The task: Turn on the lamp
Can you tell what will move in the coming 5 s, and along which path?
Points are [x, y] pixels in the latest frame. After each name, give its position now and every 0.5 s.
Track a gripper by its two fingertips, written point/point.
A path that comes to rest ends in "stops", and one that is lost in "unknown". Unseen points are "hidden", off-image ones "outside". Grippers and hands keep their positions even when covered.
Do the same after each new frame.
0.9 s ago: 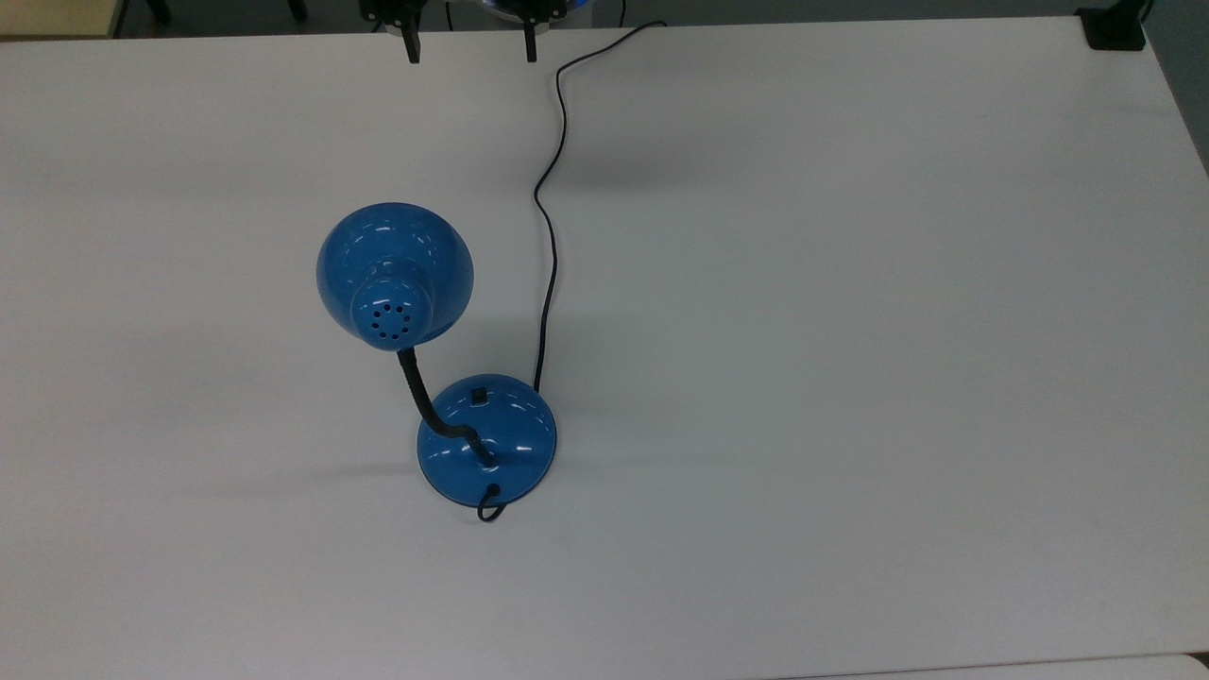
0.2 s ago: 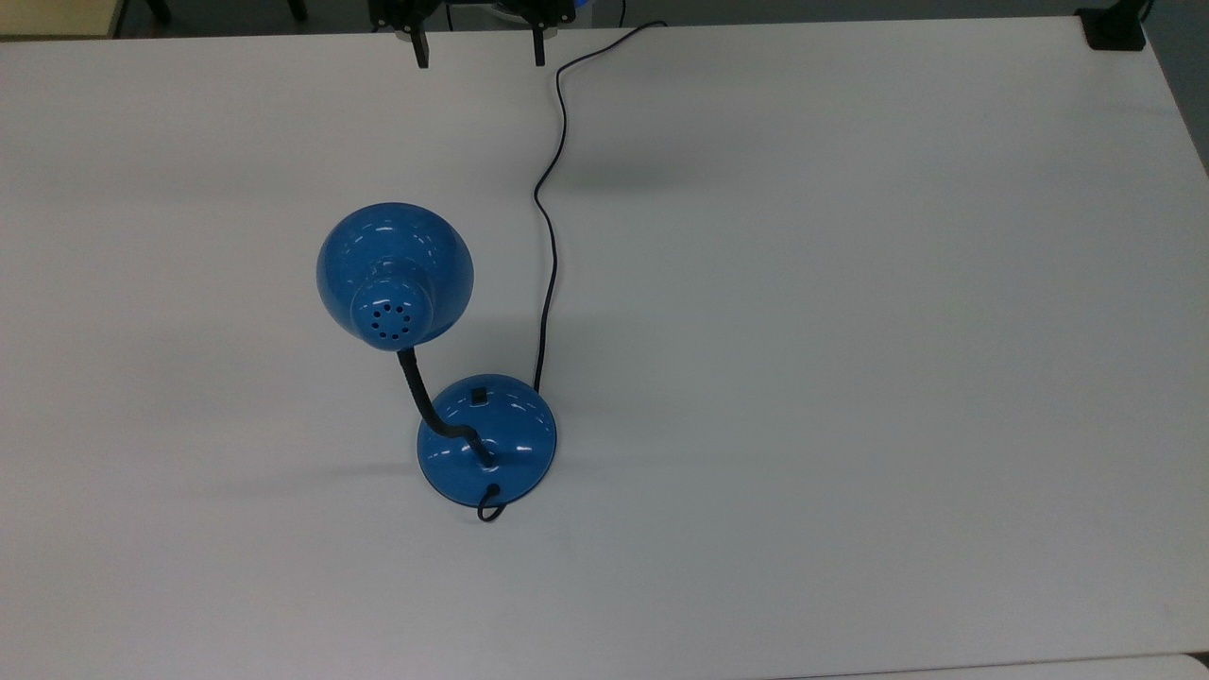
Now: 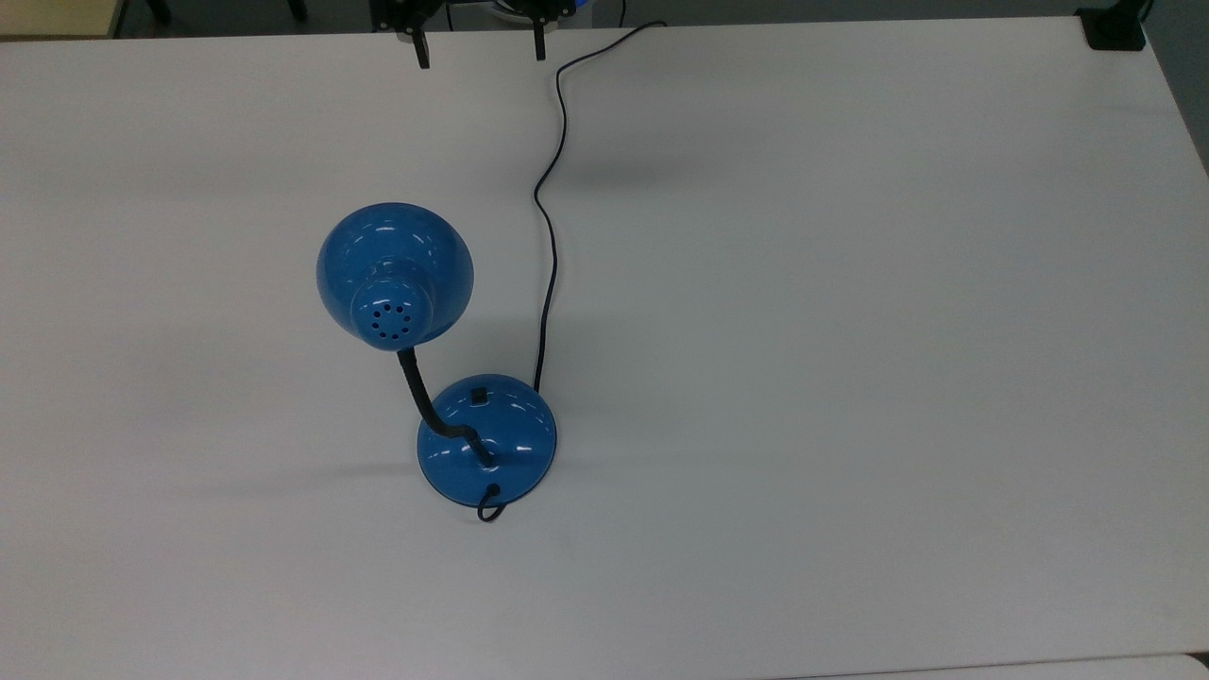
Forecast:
gripper: [429, 60]/[531, 51] [412, 99]/[498, 77] [472, 223]/[487, 221] [496, 330]/[496, 330] [493, 380]/[494, 380] [481, 398]/[481, 398] [477, 398]/[478, 398] [472, 399]/[473, 399] [472, 400]/[472, 400] [472, 404]/[472, 404] [472, 411]/[473, 411]

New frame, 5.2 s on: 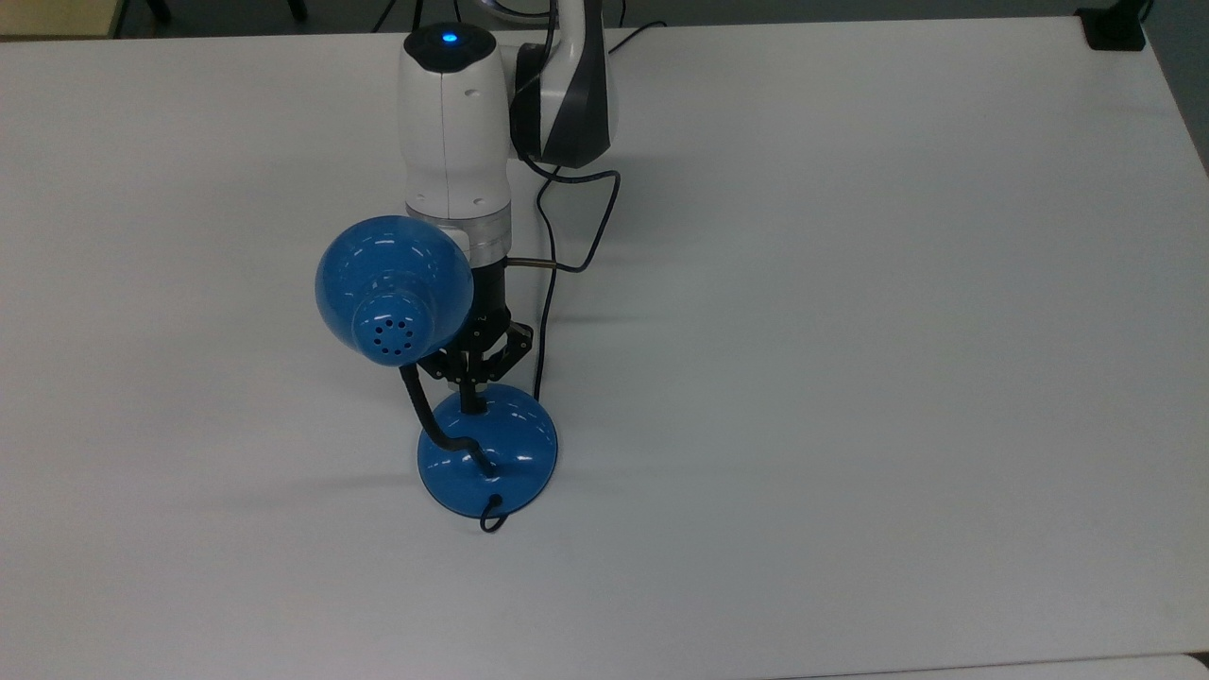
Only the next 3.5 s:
gripper: [472, 411]/[472, 411] [478, 413]/[479, 413] [481, 414]/[482, 414] [482, 414]/[483, 414] [483, 417]/[484, 417] [484, 415]/[484, 415] [499, 301]/[501, 301] [459, 124]/[536, 122]

